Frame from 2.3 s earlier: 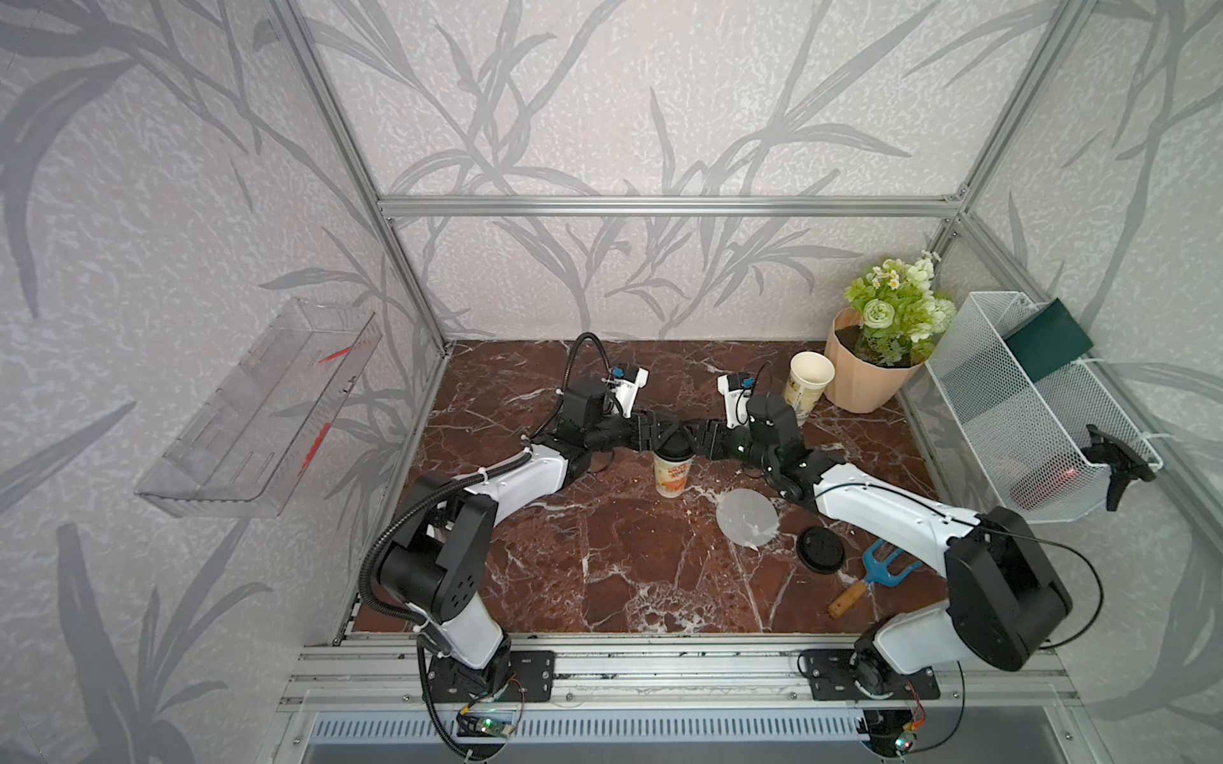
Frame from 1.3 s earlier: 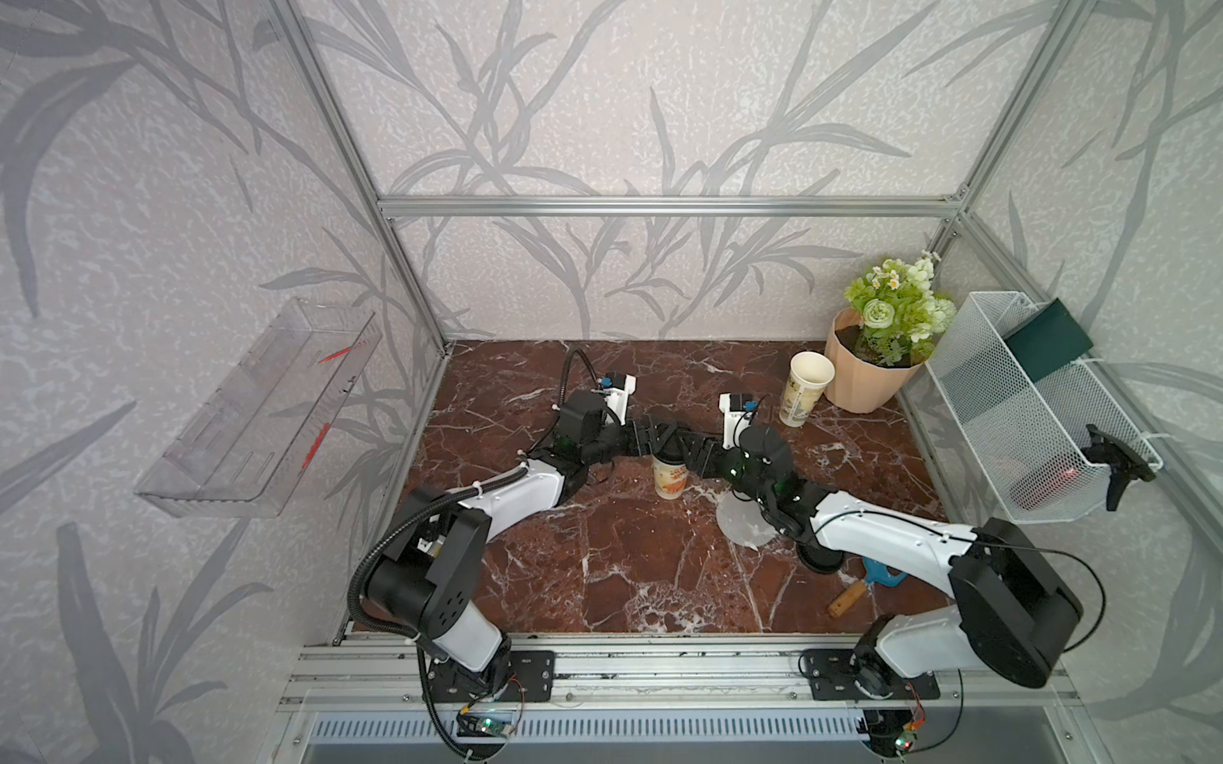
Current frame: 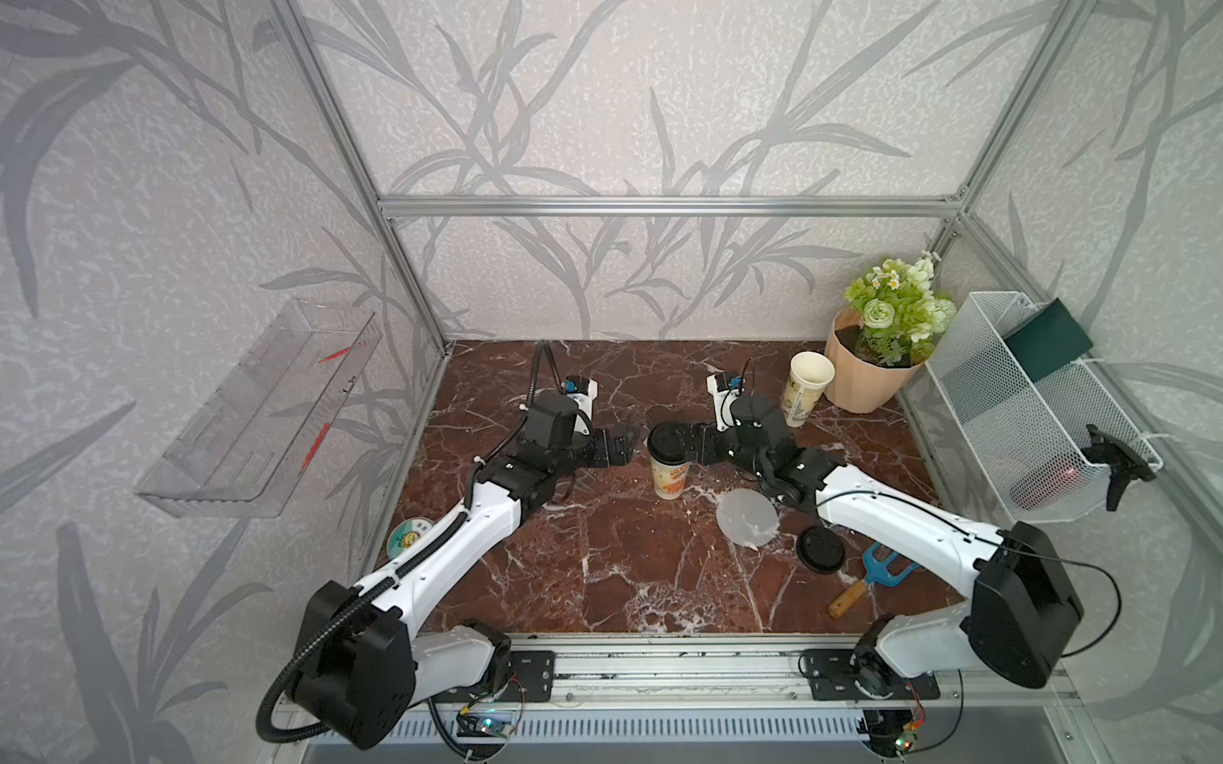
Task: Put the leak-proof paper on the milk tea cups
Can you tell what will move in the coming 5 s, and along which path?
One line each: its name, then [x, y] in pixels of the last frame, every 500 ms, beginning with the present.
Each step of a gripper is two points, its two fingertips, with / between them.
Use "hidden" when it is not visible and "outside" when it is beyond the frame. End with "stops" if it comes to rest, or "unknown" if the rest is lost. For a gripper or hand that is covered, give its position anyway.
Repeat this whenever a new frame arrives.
paper cup with black lid: [671, 460] [671, 460] [671, 460] [672, 460] [674, 460] [675, 459] [676, 457] [671, 452] [644, 432] [591, 402] [573, 400]
robot's left gripper: [594, 431]/[638, 431] [606, 478]/[644, 498] [634, 462]/[669, 494] [645, 439]/[681, 470] [652, 437]/[687, 469] [662, 436]/[695, 467] [669, 435]/[697, 462] [670, 435]/[696, 461] [643, 419]/[673, 442] [577, 373]/[614, 386] [555, 379]/[590, 386]
robot's right gripper: [675, 427]/[710, 421] [692, 427]/[730, 422] [714, 438]/[751, 436] [717, 437]/[753, 435] [716, 436]/[752, 435] [716, 436]/[752, 434] [716, 438]/[752, 436] [716, 441]/[752, 439] [717, 441]/[753, 440] stops

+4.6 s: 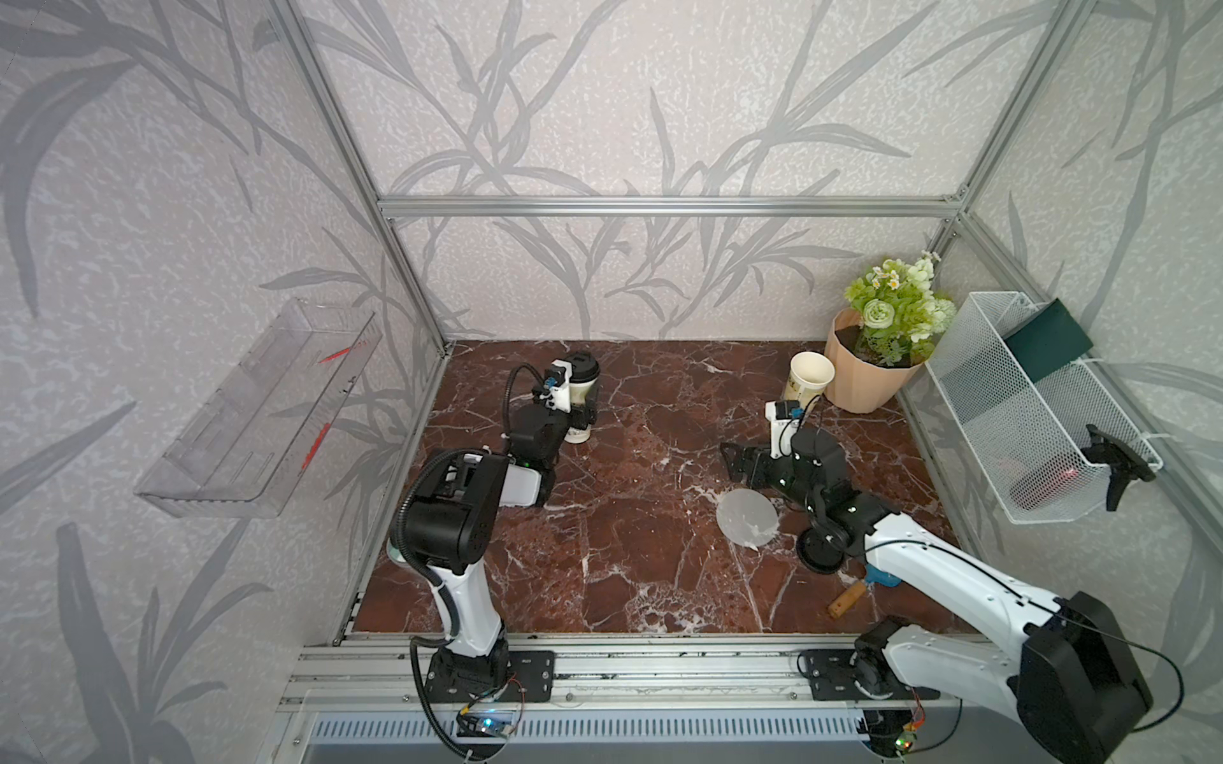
paper cup with black lid: [579, 395] [571, 401] [552, 383] [537, 373] [530, 376] stops
robot's left gripper: [564, 371]/[600, 381] [553, 378]/[587, 385] [535, 357]/[571, 361] [514, 354]/[549, 356] [513, 359]/[555, 362] [511, 376]/[554, 380] [508, 378]/[551, 382] [501, 390]/[547, 393] [513, 405]/[561, 409] [516, 412]/[566, 415] [523, 421]/[571, 424]
robot's right gripper: [723, 444]/[758, 443] [726, 445]/[761, 444] [723, 449]/[758, 448] [719, 449]/[753, 448] [719, 448]/[753, 447] [719, 445]/[753, 444] [719, 444]/[753, 443] [739, 433]/[778, 436] [779, 404]/[824, 411] [776, 409]/[819, 416] [778, 381]/[818, 391]

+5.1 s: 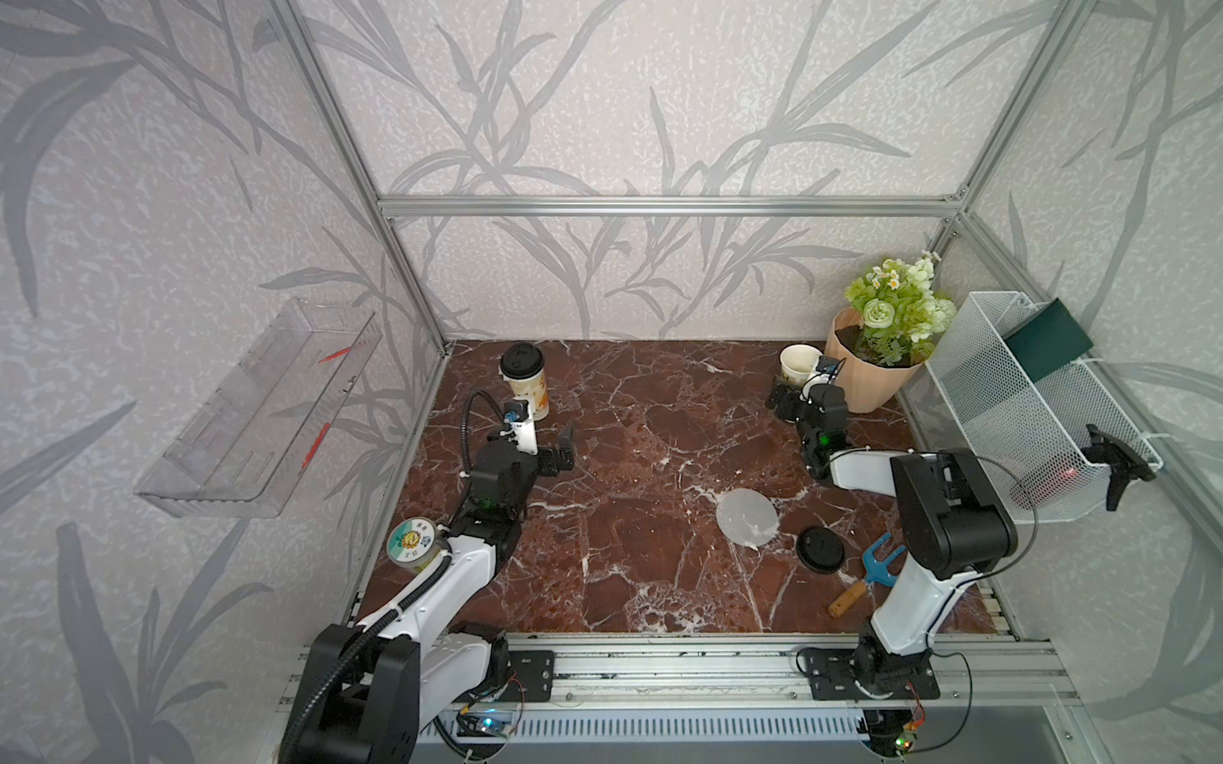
cream paper cup: [797, 380] [800, 382] [800, 381] [798, 380] [797, 381] [774, 390] [689, 419] [676, 441] [663, 462] stops
robot's left gripper: [522, 420]/[571, 423] [521, 416]/[571, 421] [521, 416]/[571, 421] [521, 416]/[571, 421] [522, 416]/[571, 421] [522, 415]/[572, 421] [536, 423]/[580, 424] [543, 426]/[584, 425] [546, 432]/[586, 430] [550, 435]/[589, 434] [570, 442]/[603, 445]
robot's right gripper: [777, 377]/[816, 387] [776, 379]/[817, 389] [774, 381]/[818, 384] [778, 377]/[821, 382] [776, 370]/[817, 376] [774, 376]/[804, 379] [657, 428]/[683, 411] [639, 463]/[665, 442] [649, 484]/[684, 457] [676, 501]/[713, 477] [741, 503]/[780, 499]

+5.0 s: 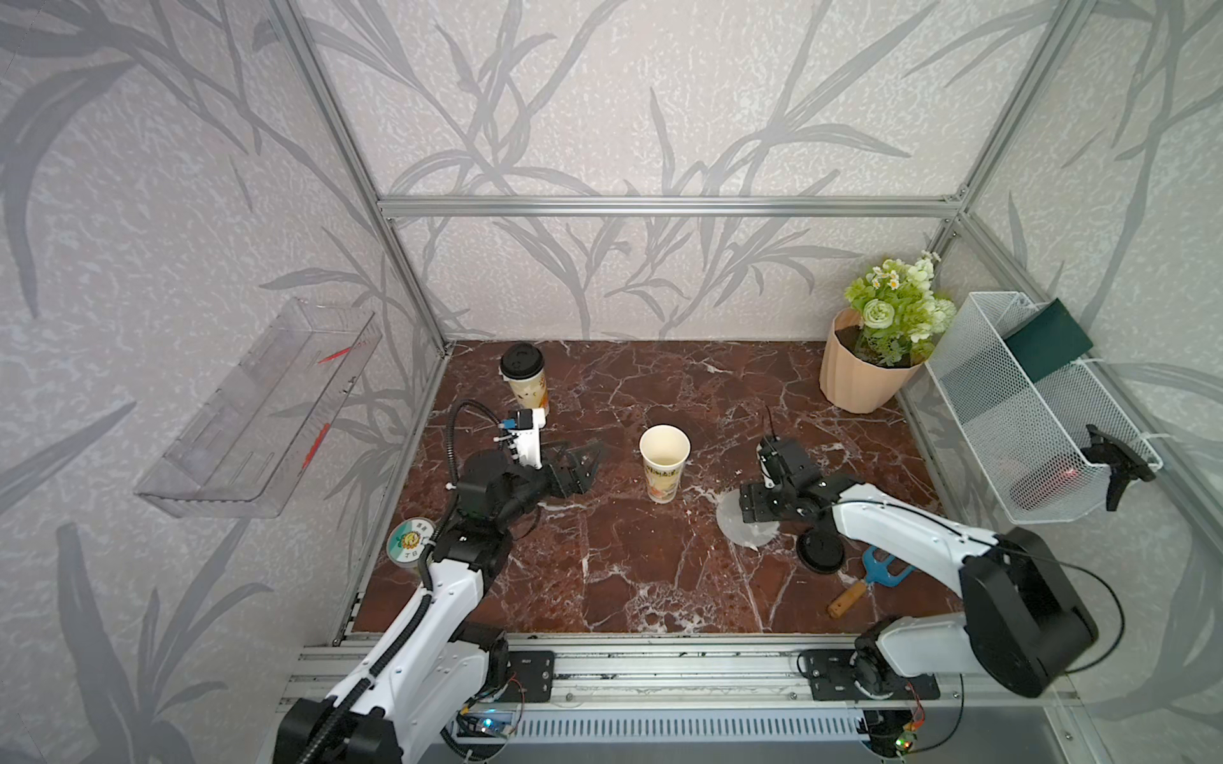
round translucent leak-proof paper: [747, 518] [745, 512] [734, 510] [732, 512] [736, 508] [726, 464] [680, 439] [665, 438] stops
robot's left gripper: [570, 442]/[603, 445] [571, 440]/[604, 446] [571, 440]/[604, 448] [567, 442]/[601, 449] [563, 444]/[597, 451] [585, 449]/[613, 455] [632, 438]/[651, 440] [647, 438]/[655, 439] [651, 428]/[652, 428] [675, 412]/[676, 412] [652, 432]/[653, 431]
robot's right gripper: [741, 503]/[780, 500] [746, 511]/[775, 508] [757, 503]/[759, 503] [743, 509]/[767, 508] [750, 505]/[755, 505] [745, 470]/[747, 470] [702, 435]/[703, 434] [686, 431]/[687, 431] [696, 429]/[711, 427] [712, 435]/[736, 432] [695, 446]/[730, 443]

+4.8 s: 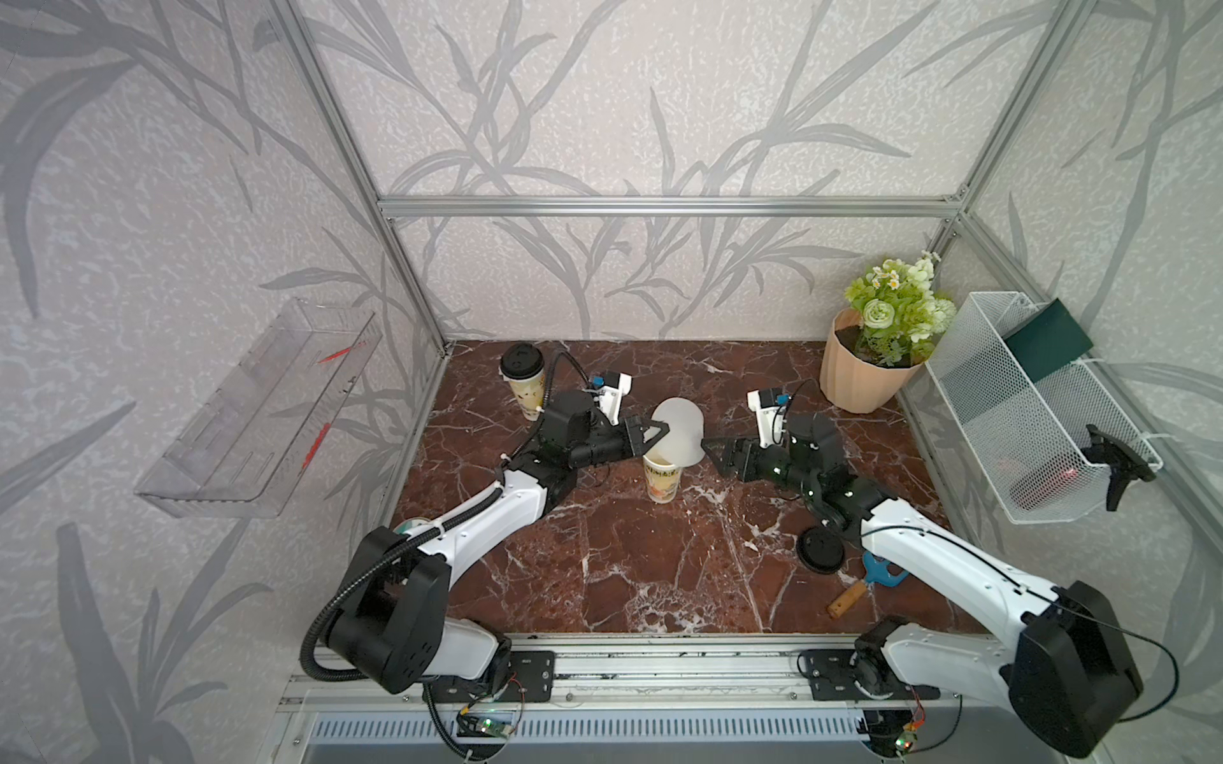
black plastic lid: [820, 548] [820, 548] [820, 548] [820, 548] [820, 548] [820, 548] [820, 548] [818, 547] [815, 546] [812, 544] [778, 506]
robot's left gripper: [666, 426]/[667, 426] [646, 434]/[647, 433] [647, 437]/[648, 437] [639, 437]/[644, 435] [629, 437]/[635, 435] [620, 437]/[631, 433] [595, 445]/[625, 438] [589, 445]/[620, 439] stops
robot's right gripper: [702, 442]/[731, 440] [680, 441]/[717, 434] [670, 442]/[711, 432] [671, 446]/[712, 435] [670, 448]/[711, 436] [675, 430]/[718, 416] [786, 506]/[839, 508] [797, 531]/[840, 541] [800, 535]/[841, 547] [796, 533]/[832, 542] [763, 501]/[798, 503]

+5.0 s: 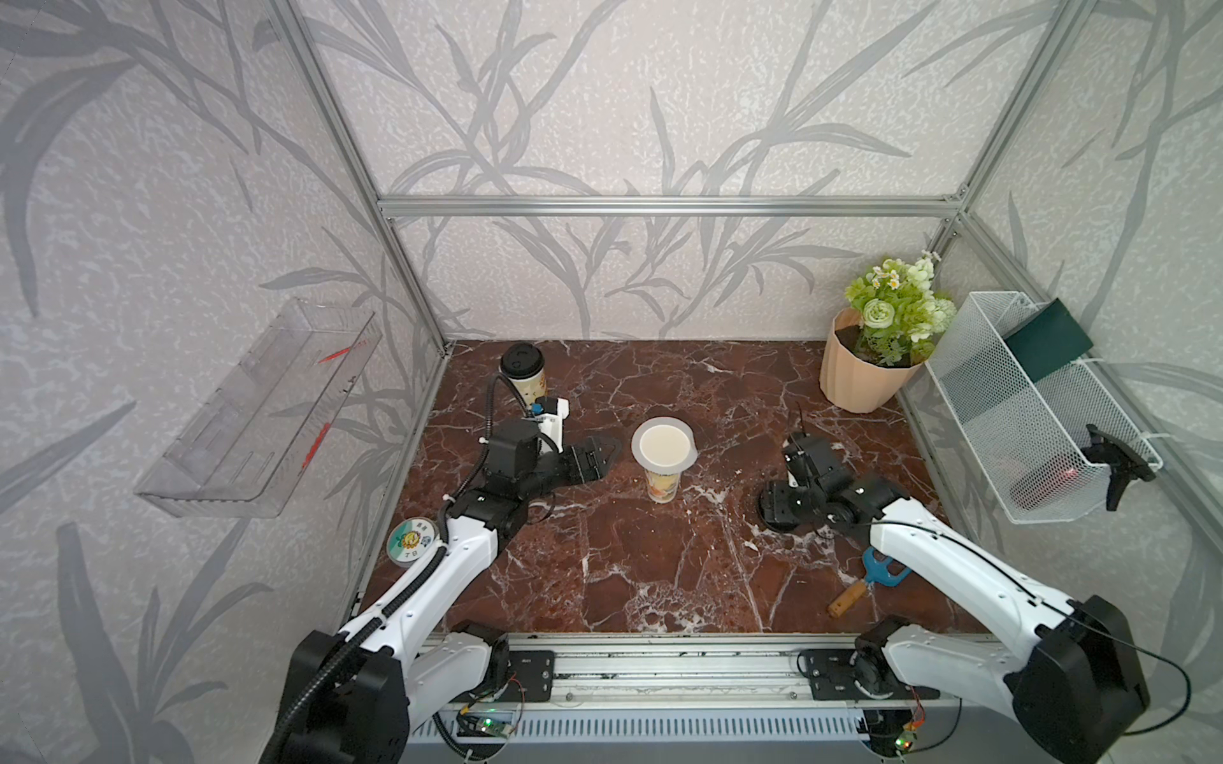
black plastic lid: [778, 506] [718, 464] [671, 439] stops
robot's left gripper: [585, 449]/[617, 443] [585, 446]/[616, 439] [592, 441]/[621, 435] [604, 441]/[631, 435] [611, 440]/[637, 433] [614, 432]/[640, 427] [623, 433]/[647, 429] [622, 428]/[645, 424] [637, 421]/[658, 419] [634, 428]/[652, 426] [632, 429]/[650, 427]
robot's right gripper: [763, 501]/[798, 502] [685, 439]/[719, 427] [654, 440]/[686, 422] [649, 443]/[679, 424] stops

